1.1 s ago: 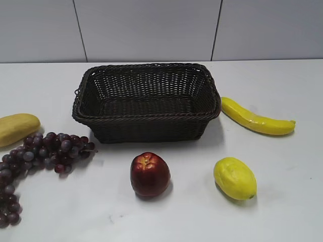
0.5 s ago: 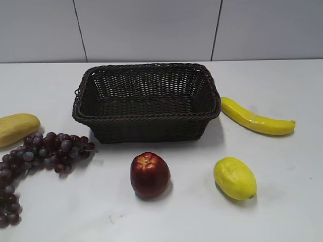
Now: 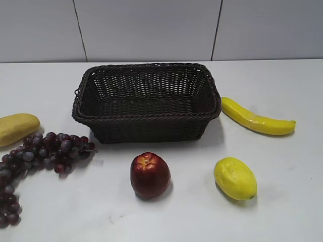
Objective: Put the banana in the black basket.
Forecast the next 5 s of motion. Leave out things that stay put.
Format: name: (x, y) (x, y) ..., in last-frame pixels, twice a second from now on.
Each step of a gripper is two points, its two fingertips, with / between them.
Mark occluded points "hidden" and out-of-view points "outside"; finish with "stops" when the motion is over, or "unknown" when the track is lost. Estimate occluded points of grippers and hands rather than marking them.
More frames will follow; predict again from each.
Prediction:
yellow banana: (256, 119) (256, 119) (256, 119) (256, 119) (256, 119) (257, 119) (261, 108) (256, 81) (217, 52) (158, 60) (146, 93)
robot's right gripper: outside outside outside (275, 89)/(285, 73) (246, 109)/(253, 92) (243, 125)/(249, 110) (243, 124)/(247, 116) (255, 90)/(262, 81) (198, 38)/(202, 25) (152, 82)/(153, 69) (145, 105)/(144, 85)

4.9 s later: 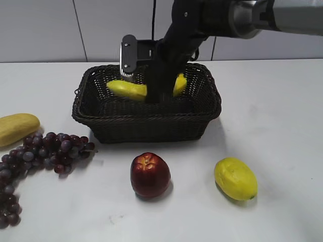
yellow banana: (147, 90) (144, 108) stops
robot's right gripper: (145, 102)/(144, 87) (143, 93)/(144, 69) (186, 59)/(203, 45) (279, 68)/(305, 65) (314, 67)/outside outside outside outside outside stops

